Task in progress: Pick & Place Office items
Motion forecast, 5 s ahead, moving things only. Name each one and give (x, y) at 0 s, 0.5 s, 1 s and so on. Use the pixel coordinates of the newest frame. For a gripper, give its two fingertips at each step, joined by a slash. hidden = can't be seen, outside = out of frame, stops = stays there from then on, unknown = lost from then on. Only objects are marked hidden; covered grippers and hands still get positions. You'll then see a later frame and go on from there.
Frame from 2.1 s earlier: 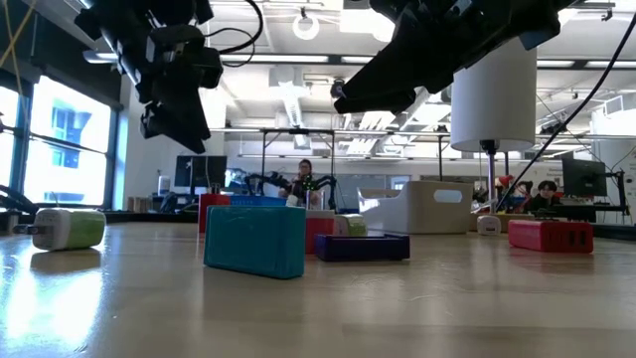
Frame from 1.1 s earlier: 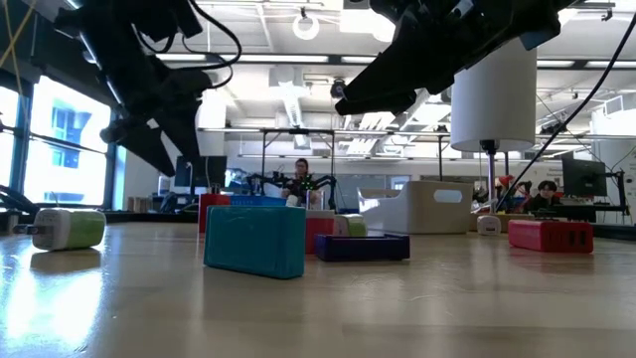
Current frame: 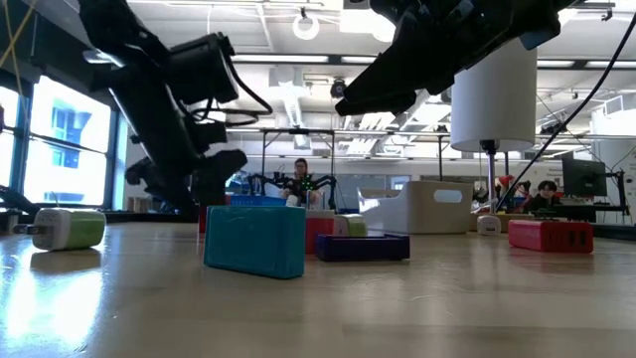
large red charger: (214, 214) (214, 214) (216, 214) (241, 126) (269, 39) (294, 43) (299, 54) (303, 49) (306, 51) (308, 57) (311, 67)
robot's left gripper: (199, 214)/(224, 218) (203, 219)/(226, 223) (210, 218)/(219, 221) (244, 121)/(249, 117) (276, 51)/(277, 40) (299, 63)/(300, 51) (307, 69)/(308, 58) (309, 64)/(309, 53) (311, 70)/(312, 60) (311, 77)/(312, 62) (309, 83)/(310, 68)
robot's right gripper: (344, 100)/(338, 112) (345, 100)/(338, 113) (344, 98)/(338, 112) (319, 72)/(317, 84) outside/(296, 7) (295, 1)/(297, 18) (295, 29)/(298, 44) (296, 39)/(300, 55) (296, 36)/(295, 51) (299, 49)/(298, 59) (302, 60)/(301, 69)

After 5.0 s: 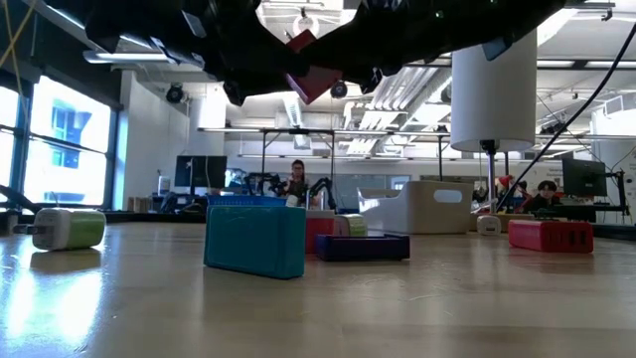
large red charger: (311, 67) (314, 76) (376, 93) (380, 116) (385, 139) (390, 162) (388, 201) (384, 210) hidden hidden hidden
robot's left gripper: (309, 83)/(310, 68) (306, 93)/(309, 72) (300, 105)/(305, 84) (273, 121)/(278, 104) (263, 122)/(267, 104) (263, 124)/(269, 105) (259, 128)/(259, 106) (255, 127)/(253, 105) (253, 125)/(248, 103) (239, 139)/(233, 120) (247, 127)/(238, 139)
robot's right gripper: (302, 60)/(301, 69) (306, 70)/(305, 78) (365, 91)/(364, 95) (414, 96)/(416, 97) (409, 122)/(415, 122) (383, 165)/(390, 164) (383, 196)/(390, 194) (370, 195)/(386, 193) (356, 148)/(374, 152) (360, 120)/(369, 134) (324, 86)/(333, 106)

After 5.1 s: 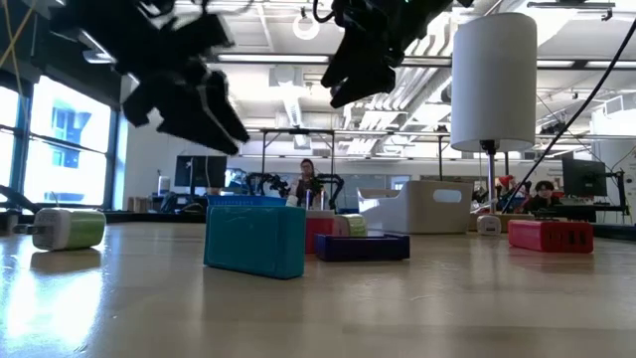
small red charger: hidden hidden hidden hidden (258, 164) (265, 135) (272, 105) (277, 90) (279, 97) (290, 112) (314, 136)
robot's left gripper: (249, 142)/(239, 154) (259, 198)/(244, 207) (260, 226)/(242, 240) (255, 231)/(247, 238) (262, 159)/(258, 167) (254, 91)/(250, 97) (270, 94)/(267, 101) (285, 95)/(285, 101) (285, 101)/(284, 109) (286, 99)/(286, 108) (282, 98)/(275, 91)
robot's right gripper: (324, 86)/(333, 106) (324, 87)/(333, 107) (321, 85)/(331, 105) (320, 86)/(329, 106) (294, 69)/(308, 104) (276, 51)/(290, 95) (261, 50)/(274, 99) (263, 56)/(275, 104) (270, 83)/(277, 107) (274, 98)/(281, 118) (313, 126)/(323, 134)

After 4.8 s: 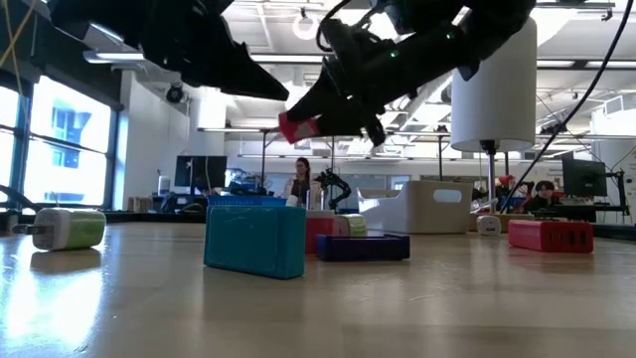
small red charger: (299, 125) (337, 153) (375, 181) (388, 197) (384, 202) stops
robot's left gripper: (288, 96)/(283, 91) (277, 103)/(268, 96) (273, 116)/(265, 110) (270, 121)/(261, 116) (270, 121)/(261, 116) (268, 124)/(255, 126) (263, 131)/(249, 135) (262, 132)/(248, 136) (267, 128)/(255, 131) (271, 130)/(265, 129) (269, 131)/(266, 127)
robot's right gripper: (289, 121)/(299, 134) (364, 140)/(374, 141) (386, 192)/(397, 191) (378, 204)/(389, 204) (374, 203)/(389, 203) (361, 154)/(376, 157) (381, 107)/(384, 121) (447, 46)/(425, 86) (421, 37)/(397, 69) (400, 161)/(374, 169) (381, 163)/(360, 168)

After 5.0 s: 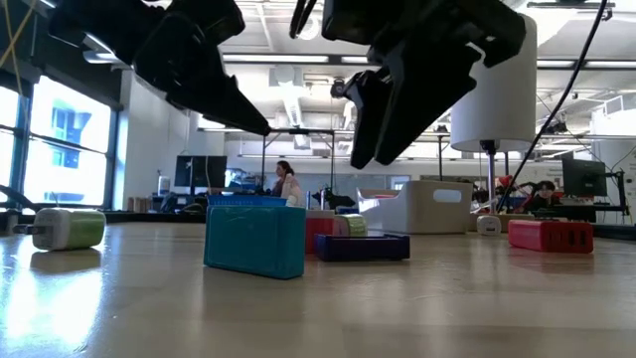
flat purple charger: (362, 248) (360, 248) (355, 248) (349, 248) (346, 248) (339, 249) (332, 249) (332, 248) (366, 243) (420, 134) (402, 58)
pinkish-red plug charger: (316, 232) (316, 232) (316, 232) (316, 232) (316, 232) (312, 232) (301, 233) stops
robot's left gripper: (269, 131)/(266, 127) (266, 135)/(265, 127) (263, 146)/(262, 141) (259, 153)/(256, 149) (257, 152)/(254, 147) (257, 152)/(254, 147) (258, 152)/(254, 147) (258, 152)/(255, 147) (258, 151)/(255, 147) (283, 116)/(279, 110) (315, 64)/(326, 41)
robot's right gripper: (381, 163)/(360, 168) (384, 210)/(359, 206) (387, 261)/(367, 249) (382, 270)/(367, 263) (382, 272)/(364, 260) (362, 264)/(330, 242) (365, 274)/(332, 258) (365, 275)/(345, 268) (391, 248)/(377, 243) (438, 144)/(430, 135) (407, 68)/(410, 55)

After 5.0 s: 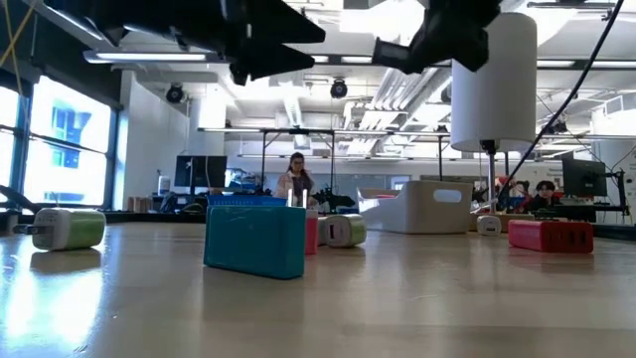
flat purple charger: (402, 58) (376, 58) (349, 58) (326, 58) (322, 60) (321, 63) (322, 70) (316, 78) (292, 107) (256, 155) (245, 185)
robot's left gripper: (315, 64)/(326, 41) (313, 81)/(328, 61) (316, 75)/(330, 48) (318, 70)/(329, 46) (321, 63)/(325, 55) (321, 66)/(324, 61) (320, 70)/(323, 65) (320, 72)/(323, 67) (282, 112)/(286, 110) (251, 156)/(256, 155) (249, 181)/(253, 181)
robot's right gripper: (407, 68)/(410, 55) (386, 63)/(390, 49) (343, 71)/(345, 60) (334, 67)/(336, 55) (333, 70)/(336, 58) (331, 74)/(334, 56) (372, 61)/(372, 49) (412, 20)/(407, 27) (424, 68)/(416, 78) (413, 38)/(399, 57) (411, 55)/(394, 73)

